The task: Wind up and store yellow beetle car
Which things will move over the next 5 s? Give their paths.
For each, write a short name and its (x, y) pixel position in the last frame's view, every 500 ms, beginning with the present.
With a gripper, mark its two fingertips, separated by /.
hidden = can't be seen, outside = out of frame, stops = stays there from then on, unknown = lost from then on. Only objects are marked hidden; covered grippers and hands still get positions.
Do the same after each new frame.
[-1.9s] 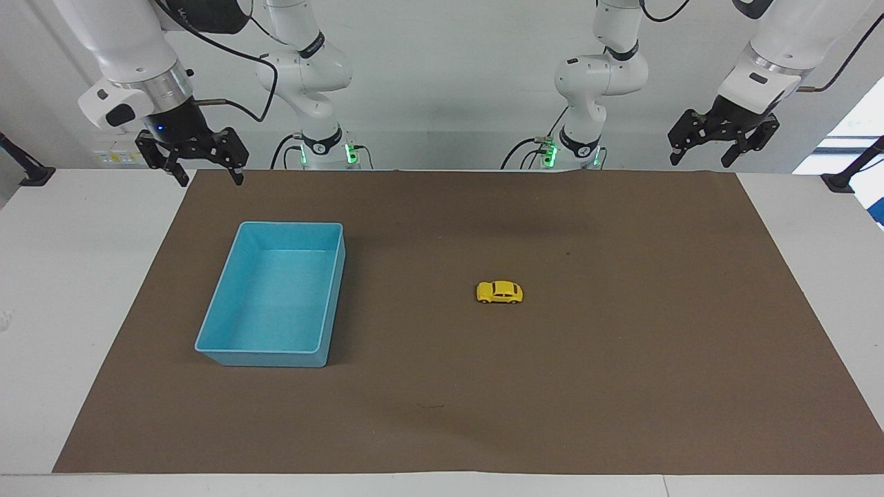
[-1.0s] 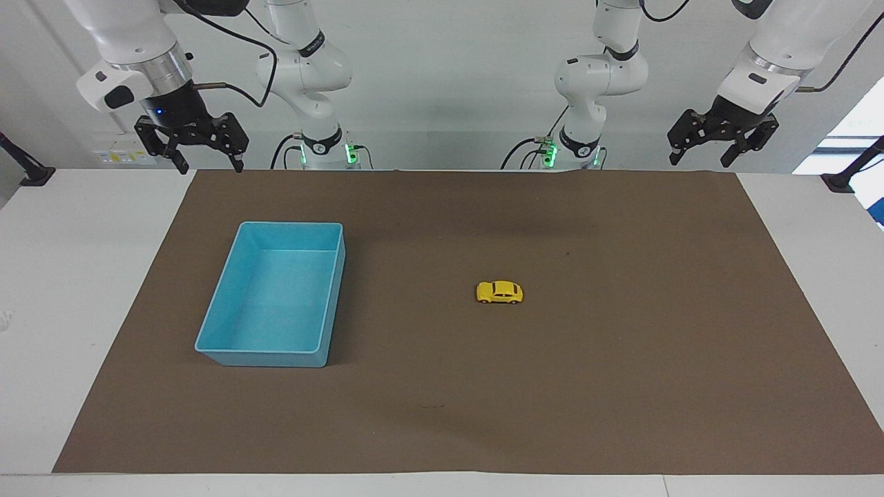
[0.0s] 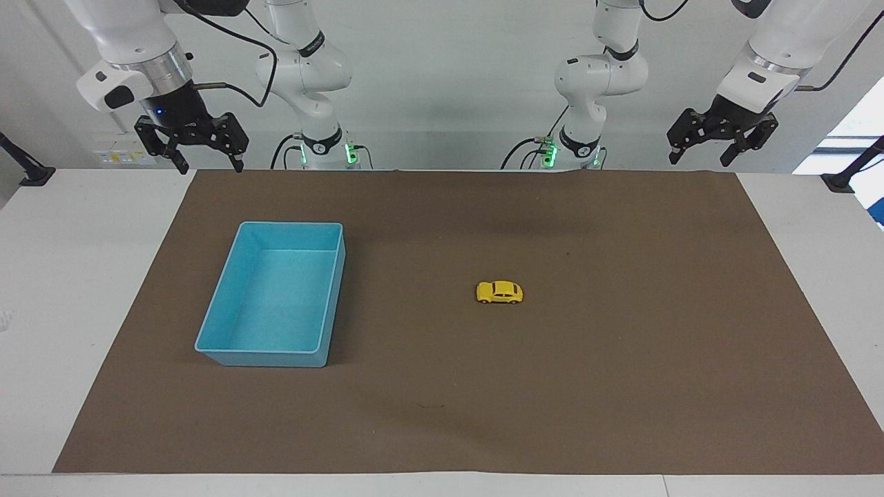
robot's left gripper: (676, 160)/(723, 161) (676, 160)/(723, 161) (676, 160)/(723, 161) (676, 160)/(723, 161) (676, 160)/(723, 161) (676, 160)/(723, 161) (674, 162)/(720, 161) (665, 171)/(705, 162) (662, 183)/(691, 165) (650, 196)/(668, 171) (616, 223)/(616, 191)

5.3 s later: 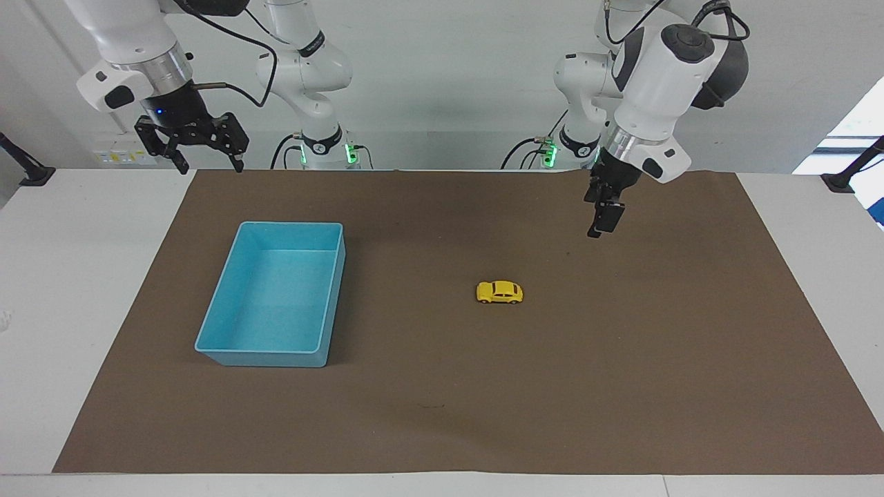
yellow beetle toy car: (499, 291) (499, 291) (499, 291) (499, 291) (499, 291) (499, 294) (499, 297) (500, 297) (508, 298) (525, 300) (544, 301)
robot's left gripper: (596, 234)/(592, 201) (555, 263)/(547, 230) (529, 293)/(523, 260) (513, 301)/(507, 270) (510, 308)/(503, 276) (508, 307)/(502, 283) (505, 302)/(501, 288) (506, 302)/(502, 288) (517, 304)/(512, 290) (537, 306)/(531, 291) (556, 307)/(550, 292)

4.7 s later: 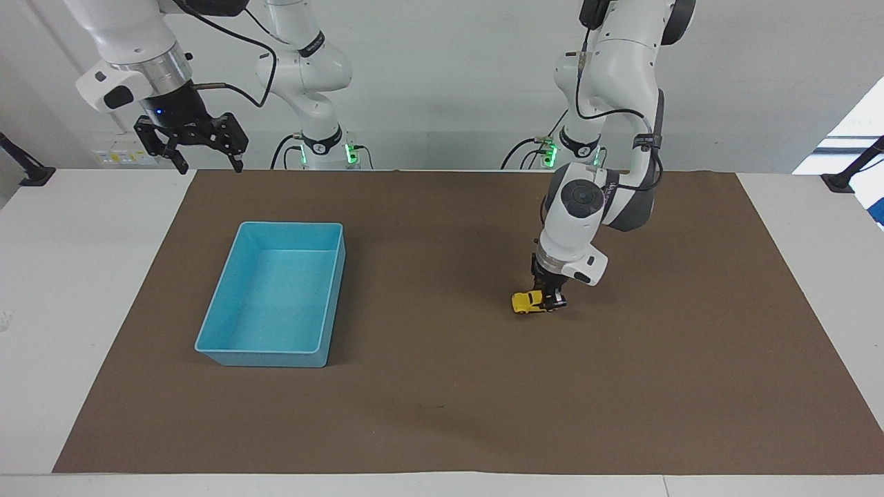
yellow beetle toy car: (535, 301) (550, 301) (552, 302) (496, 307) (391, 315) (365, 319) stops
robot's left gripper: (543, 306)/(538, 292) (561, 307)/(555, 293) (565, 309)/(559, 292) (574, 317)/(562, 284) (574, 318)/(562, 285) (575, 318)/(563, 285) (577, 320)/(564, 286) (581, 319)/(570, 285) (585, 310)/(580, 276) (600, 299)/(602, 266) (624, 276)/(639, 247)
robot's right gripper: (186, 170)/(237, 169) (186, 170)/(237, 169) (185, 170)/(237, 169) (185, 170)/(236, 169) (185, 170)/(236, 169) (185, 170)/(237, 169) (185, 170)/(236, 169) (209, 175)/(262, 168) (225, 191)/(277, 174) (260, 215)/(298, 187) (273, 241)/(303, 208)

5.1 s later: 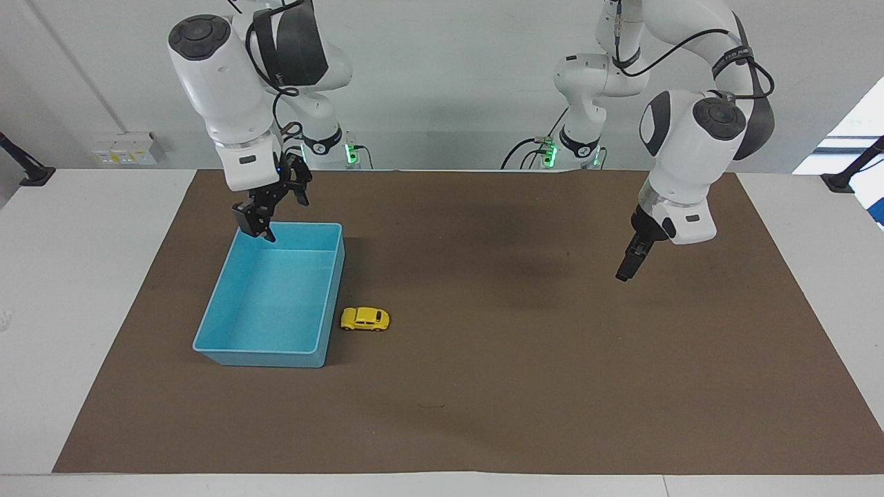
robot's left gripper: (627, 274)/(643, 246) (629, 264)/(658, 244) (634, 249)/(674, 243) (640, 227)/(684, 224) (656, 185)/(704, 184) (666, 177)/(714, 176) (668, 175)/(716, 174) (662, 173)/(709, 174) (669, 167)/(715, 168) stops
robot's right gripper: (276, 245)/(305, 211) (301, 269)/(322, 233) (330, 292)/(343, 255) (338, 314)/(348, 278) (352, 329)/(359, 294) (362, 332)/(368, 298) (367, 331)/(371, 298) (365, 330)/(369, 303) (369, 326)/(371, 310) (370, 326)/(372, 309) (369, 318)/(371, 300)

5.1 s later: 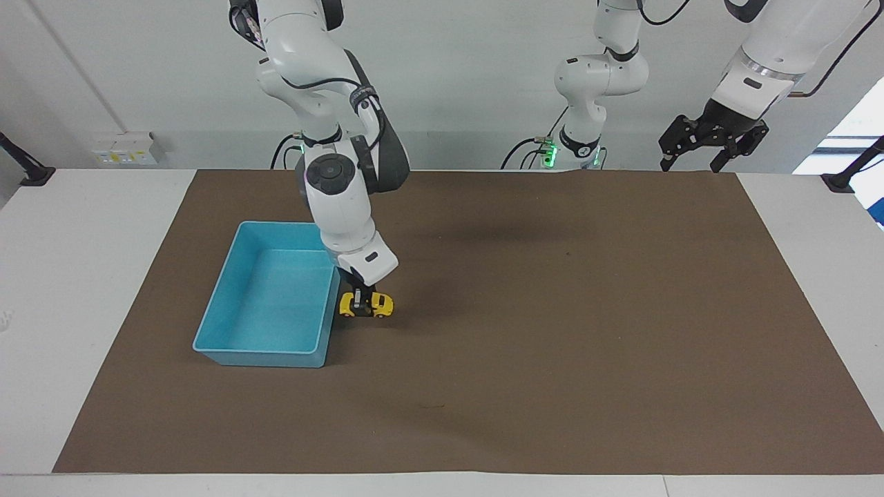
yellow beetle toy car: (366, 304) (345, 284) (314, 284) (293, 278) (277, 280) (280, 288) (283, 294) stops
robot's right gripper: (368, 314)/(370, 297) (349, 294)/(352, 276) (303, 292)/(307, 274) (281, 281)/(286, 265) (276, 289)/(280, 273) (281, 299)/(285, 284) (283, 302)/(287, 287) (284, 304)/(288, 288) (281, 310)/(288, 279) (275, 312)/(283, 280) (266, 303)/(275, 269)

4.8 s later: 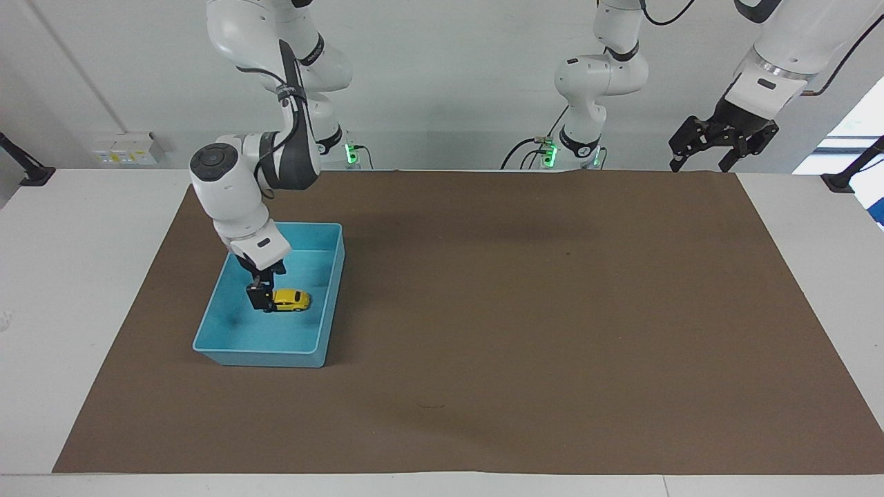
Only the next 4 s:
robot's right gripper: (272, 308)/(280, 275) (246, 294)/(260, 259) (218, 253)/(248, 219) (205, 229)/(251, 204) (200, 205)/(253, 189) (223, 186)/(275, 181) (217, 183)/(269, 180) (210, 183)/(262, 181) (210, 185)/(261, 183)

